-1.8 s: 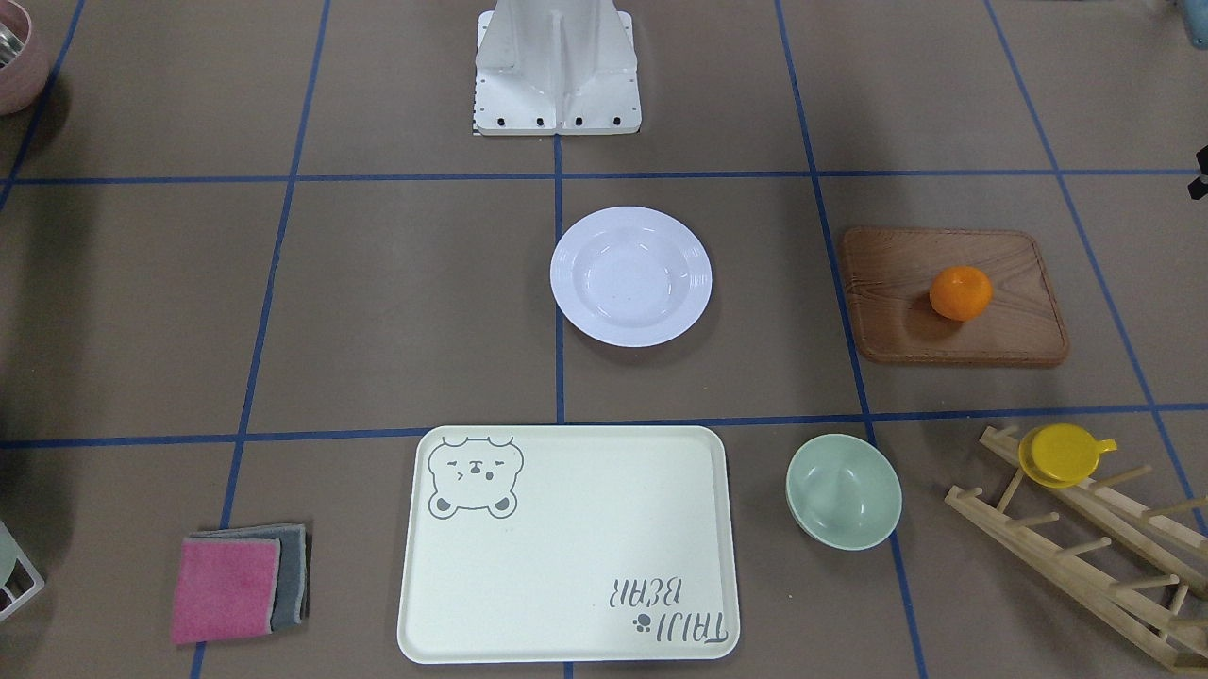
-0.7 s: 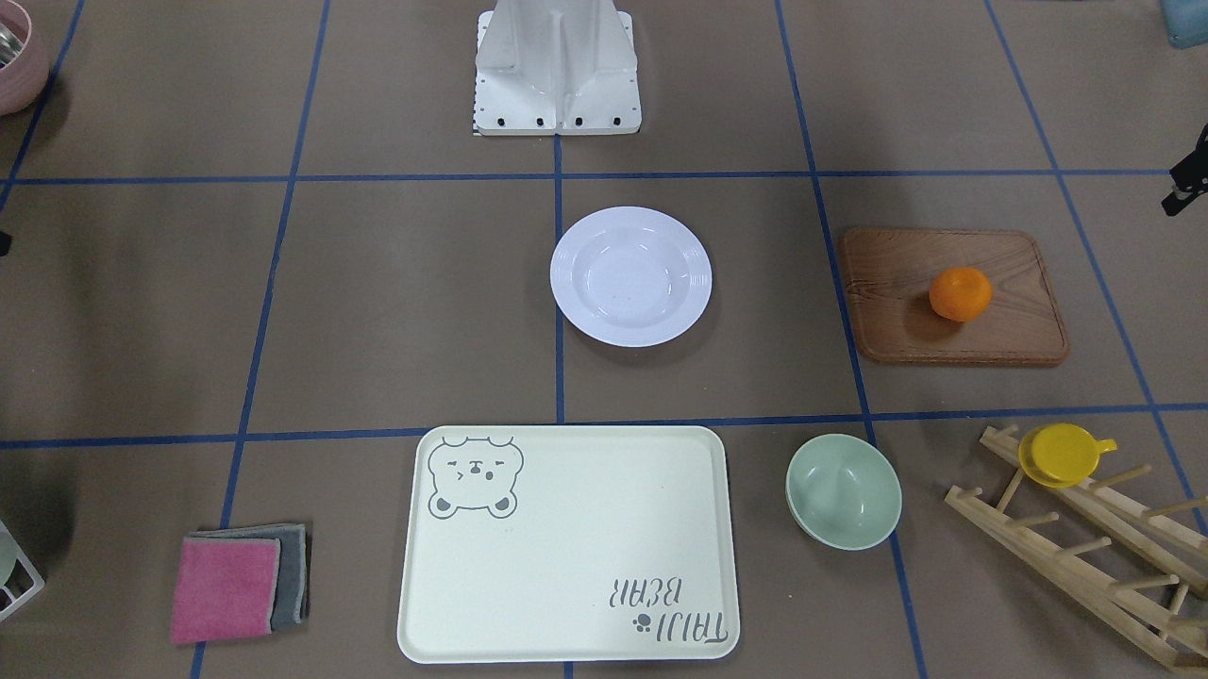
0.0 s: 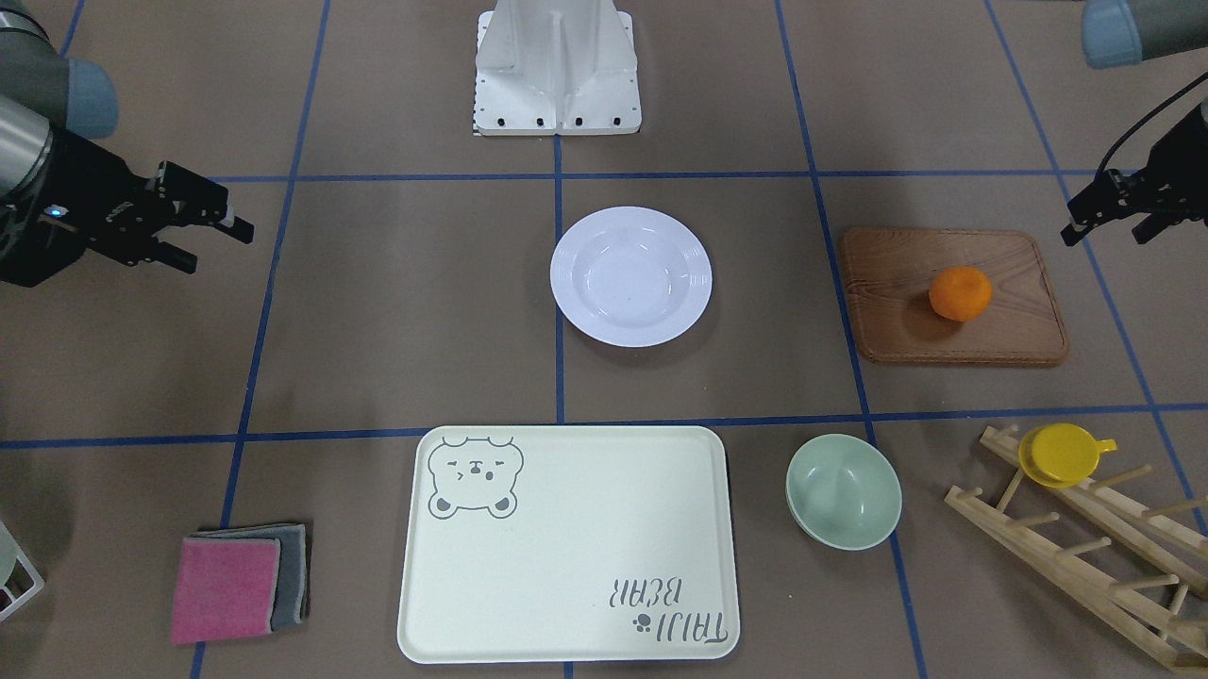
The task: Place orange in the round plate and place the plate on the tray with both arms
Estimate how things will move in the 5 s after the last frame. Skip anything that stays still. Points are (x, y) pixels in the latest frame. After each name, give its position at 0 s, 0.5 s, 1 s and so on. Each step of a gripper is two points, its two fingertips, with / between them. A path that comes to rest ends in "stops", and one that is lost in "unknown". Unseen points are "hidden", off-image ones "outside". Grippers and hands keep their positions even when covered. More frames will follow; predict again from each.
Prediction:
orange: (961, 292) (961, 292) (961, 292) (961, 292) (959, 293) (951, 294) (943, 296) (872, 296) (777, 277) (697, 263) (666, 268)
robot's left gripper: (1136, 238)/(1069, 239) (1081, 252)/(1017, 256) (1032, 286)/(972, 293) (1010, 295)/(951, 302) (991, 290)/(934, 298) (985, 289)/(930, 297) (965, 292)/(919, 299) (886, 295)/(838, 304) (773, 275)/(725, 284) (715, 255)/(667, 260) (694, 252)/(647, 257)
robot's right gripper: (252, 237)/(198, 267) (404, 213)/(361, 239) (452, 198)/(411, 223) (459, 192)/(418, 219) (465, 189)/(425, 216) (467, 187)/(427, 215) (496, 177)/(459, 209) (552, 212)/(513, 242) (570, 246)/(529, 274) (578, 244)/(537, 269) (580, 243)/(539, 267)

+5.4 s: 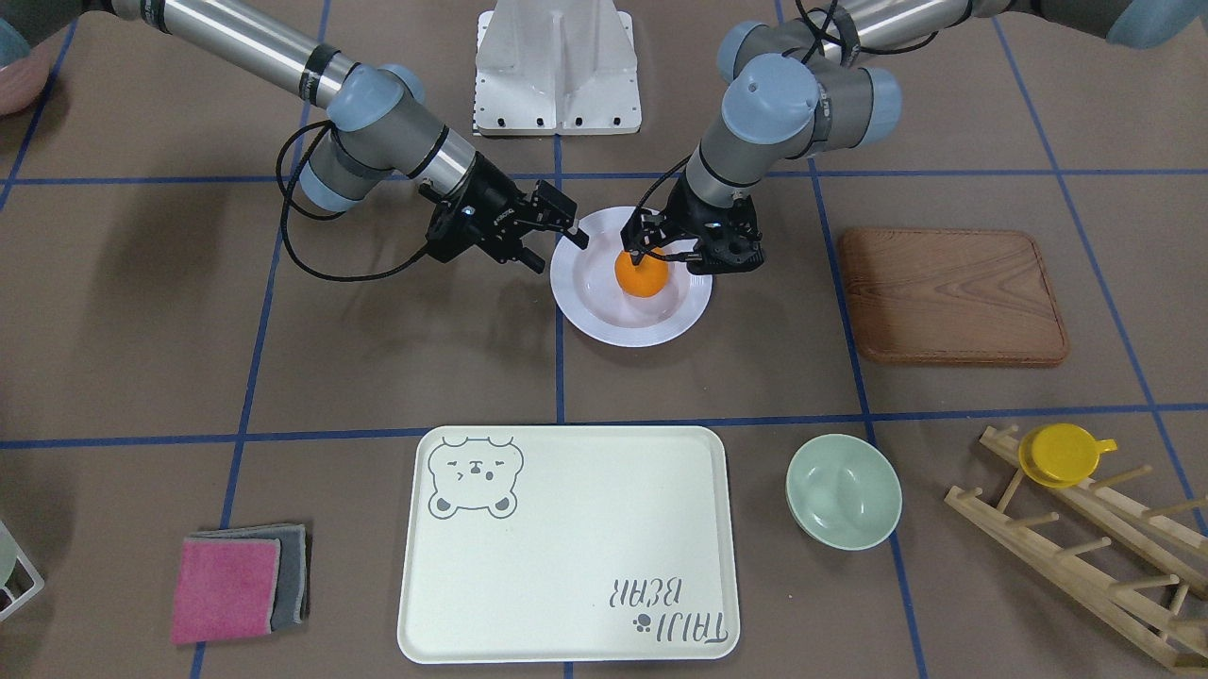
orange: (642, 272) (662, 273) (682, 274) (700, 280) (693, 333) (686, 387) (672, 457) (629, 527) (601, 549) (585, 548) (576, 539)
white round plate: (630, 275) (644, 274) (658, 273) (669, 275) (661, 325) (653, 375) (639, 440) (601, 505) (580, 523) (572, 524) (570, 522)
robot's left gripper: (697, 256)/(639, 259) (700, 258)/(642, 261) (714, 263)/(656, 267) (756, 267)/(697, 269) (789, 269)/(730, 270) (884, 278)/(824, 271) (959, 294)/(896, 283) (968, 297)/(904, 286) (969, 298)/(905, 287) (976, 299)/(912, 288) (988, 302)/(923, 291)
robot's right gripper: (584, 246)/(543, 269) (595, 251)/(554, 274) (606, 252)/(574, 270) (613, 248)/(607, 252) (622, 242)/(621, 243) (613, 267)/(611, 268) (582, 374)/(581, 375) (557, 440)/(556, 439) (545, 453)/(543, 452) (535, 441)/(493, 432) (414, 385)/(339, 389)

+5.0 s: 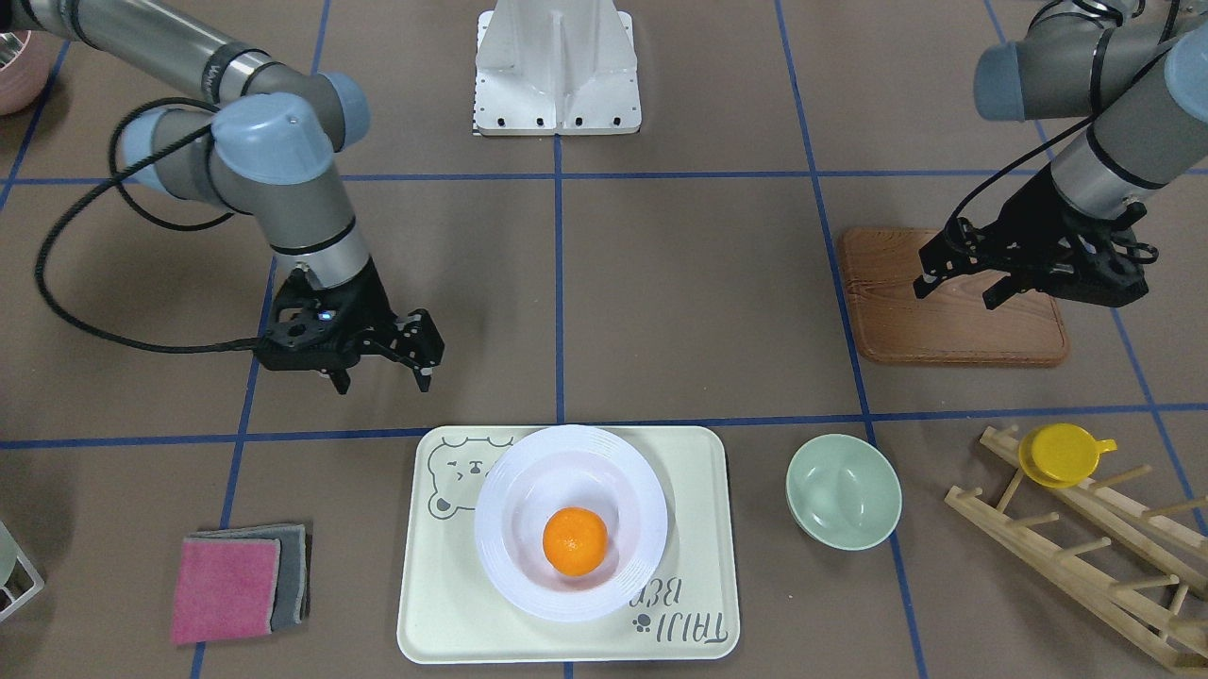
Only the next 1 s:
robot's left gripper: (985, 302)/(921, 291) (1086, 301)/(1017, 287) (1154, 287)/(1083, 274)
robot's right gripper: (427, 388)/(353, 391) (188, 372)/(103, 384) (20, 364)/outside

